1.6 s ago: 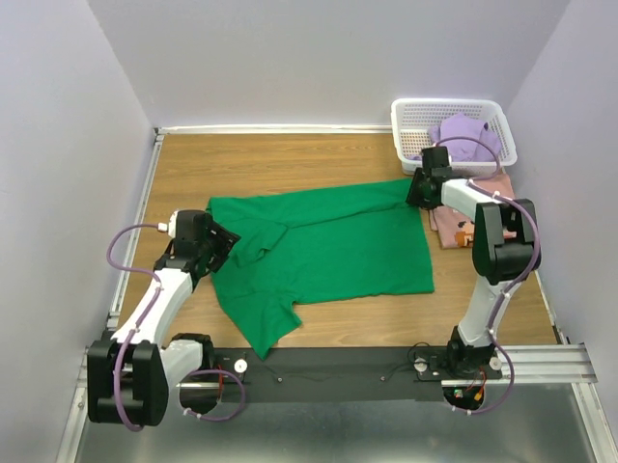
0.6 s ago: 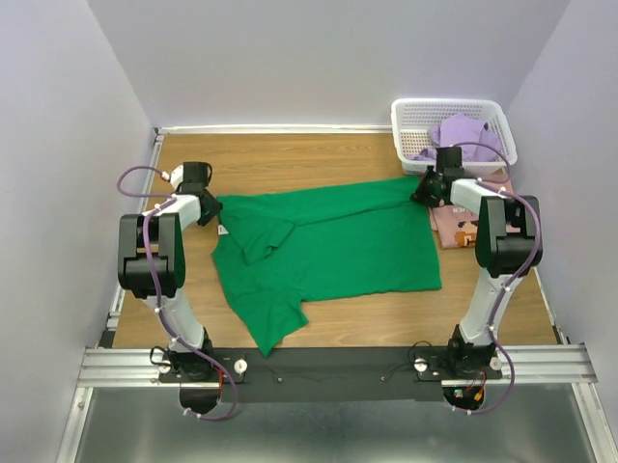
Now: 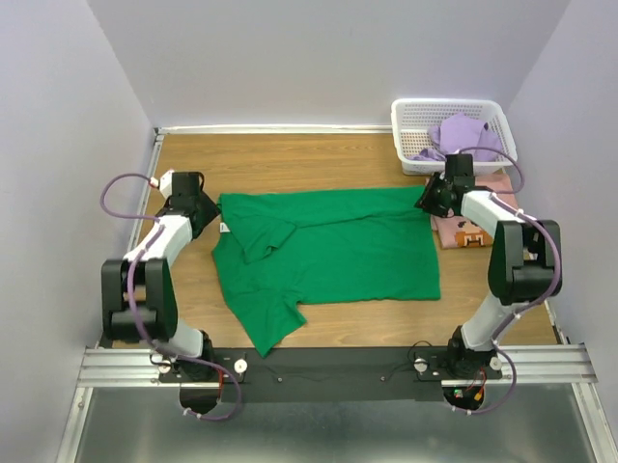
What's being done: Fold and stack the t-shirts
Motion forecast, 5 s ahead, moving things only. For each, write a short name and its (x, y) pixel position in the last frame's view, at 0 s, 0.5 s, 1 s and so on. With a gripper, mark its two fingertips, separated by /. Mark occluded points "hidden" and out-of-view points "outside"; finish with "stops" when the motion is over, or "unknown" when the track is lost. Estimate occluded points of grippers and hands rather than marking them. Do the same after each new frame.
robot's left gripper: (197, 225)/(213, 212) (258, 229)/(287, 228) (265, 238)/(288, 242) (263, 235)/(285, 241) (248, 220)/(270, 225) (233, 194)/(257, 196) (209, 198)/(234, 189) (199, 220)/(223, 210) stops
robot's right gripper: (415, 205)/(422, 209) (374, 211)/(395, 215) (377, 222)/(400, 226) (377, 223)/(400, 227) (377, 223)/(399, 227) (375, 225)/(396, 229) (326, 202)/(337, 199) (280, 201)/(288, 194) (271, 203)/(277, 198) (275, 197)/(275, 197) (275, 205)/(275, 205)

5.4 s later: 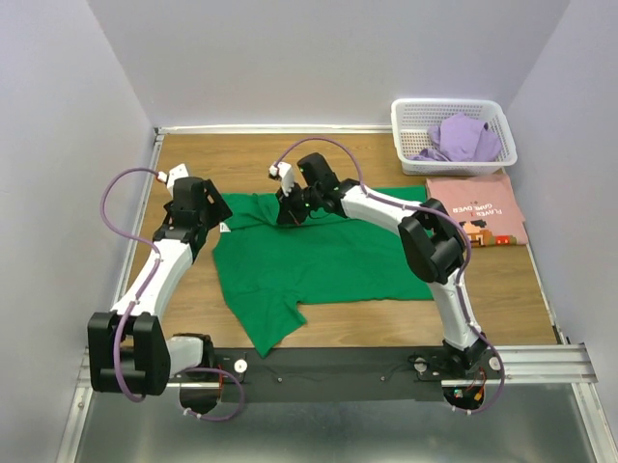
robot's left gripper: (200, 220)/(223, 207) (214, 228)/(234, 217) (231, 196)/(242, 190) (242, 204)/(251, 199) (247, 208)/(252, 205) (246, 208)/(255, 204) (246, 203)/(255, 200) (246, 204)/(254, 201) (247, 208)/(253, 206) (249, 209)/(252, 208) (248, 204)/(249, 203)
robot's right gripper: (277, 223)/(277, 223) (281, 239)/(281, 239) stops

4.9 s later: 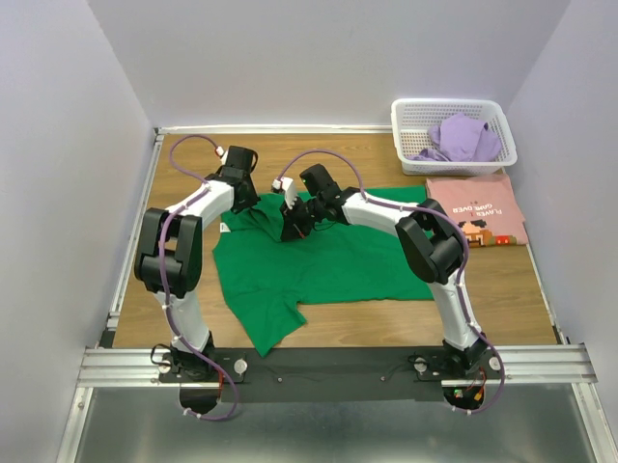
robot's left gripper: (248, 204)/(249, 204) (246, 204)/(246, 204) (245, 234)/(245, 234) (246, 253)/(246, 253) (245, 259)/(245, 259) (236, 250)/(250, 241) (229, 205)/(237, 200) (214, 221)/(218, 217) (203, 226)/(213, 216) (218, 205)/(228, 198) (222, 208)/(229, 204)
robot's right gripper: (281, 239)/(281, 239) (282, 240)/(282, 240) (285, 242)/(285, 242) (291, 247)/(291, 247) (295, 243)/(295, 242) (306, 231)/(314, 221) (381, 190)/(390, 191) (396, 196)/(403, 200) stops

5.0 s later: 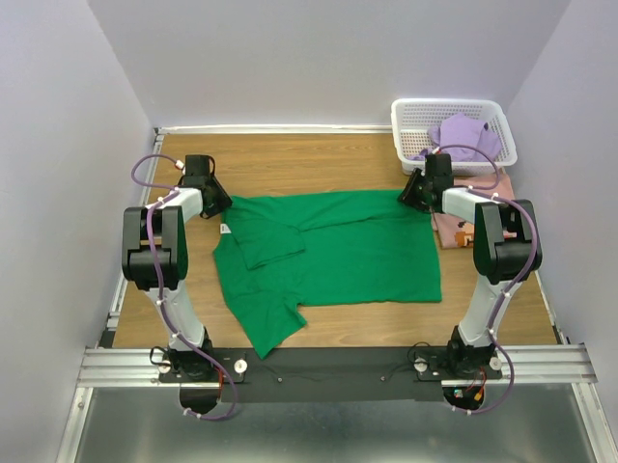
robot's left gripper: (222, 208)/(229, 204) (221, 206)/(221, 206) (209, 204)/(221, 196) (217, 184)/(234, 174) (234, 211)/(247, 204) (226, 205)/(241, 197) (206, 198)/(226, 183) (207, 276)/(226, 262) (215, 288)/(230, 277) (225, 283)/(225, 283) (225, 279)/(225, 279)
robot's right gripper: (399, 199)/(406, 203) (400, 199)/(407, 203) (397, 195)/(405, 199) (403, 187)/(412, 191) (405, 198)/(412, 203) (406, 192)/(413, 196) (413, 185)/(427, 192) (412, 241)/(430, 249) (413, 246)/(431, 253) (413, 249)/(431, 256) (424, 272)/(441, 280)

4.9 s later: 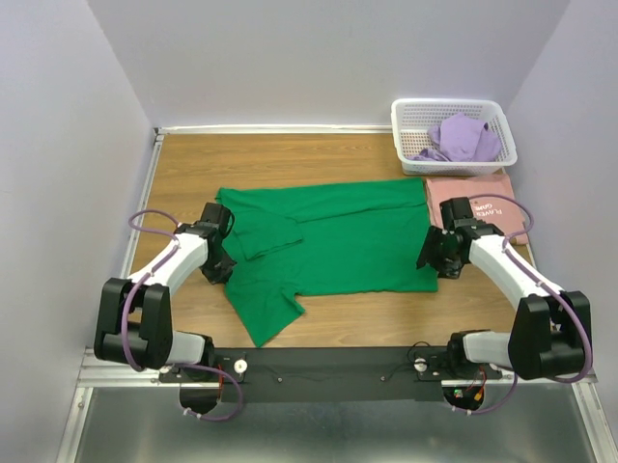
green t-shirt: (320, 245) (320, 245) (320, 245) (320, 245) (320, 245) (320, 245) (317, 245) (316, 236) (315, 231) stops
robot's left gripper: (225, 280)/(225, 280) (226, 277)/(226, 277) (227, 275)/(227, 275) (227, 274)/(227, 274) (227, 274)/(227, 274) (227, 274)/(227, 274) (222, 275)/(222, 275) (217, 256)/(217, 256) (219, 248)/(219, 248) (219, 246)/(219, 246) (220, 243)/(220, 243)
robot's right gripper: (419, 267)/(438, 275) (428, 278)/(442, 287) (429, 290)/(441, 299) (430, 285)/(439, 294) (430, 285)/(439, 293) (435, 289)/(435, 289) (438, 279)/(438, 279) (434, 246)/(434, 246) (430, 234)/(430, 234) stops

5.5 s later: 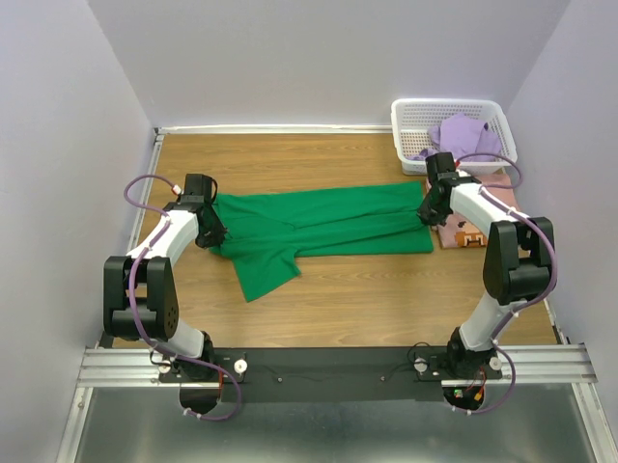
robot's left gripper: (219, 242)/(219, 242) (214, 241)/(221, 237) (209, 251)/(232, 238) (232, 284)/(254, 274) (239, 289)/(257, 281) (251, 287)/(252, 286) (249, 275)/(249, 275) (240, 218)/(240, 218) (244, 199)/(244, 199) (248, 193)/(248, 193) (233, 191)/(253, 185)
robot's right gripper: (426, 223)/(426, 223) (424, 223)/(428, 225) (358, 217)/(377, 221) (300, 276)/(313, 275) (292, 274)/(305, 272) (289, 271)/(301, 268) (293, 266)/(293, 266) (295, 221)/(295, 221) (296, 215)/(296, 215) (298, 214)/(298, 214) (301, 217)/(316, 218)

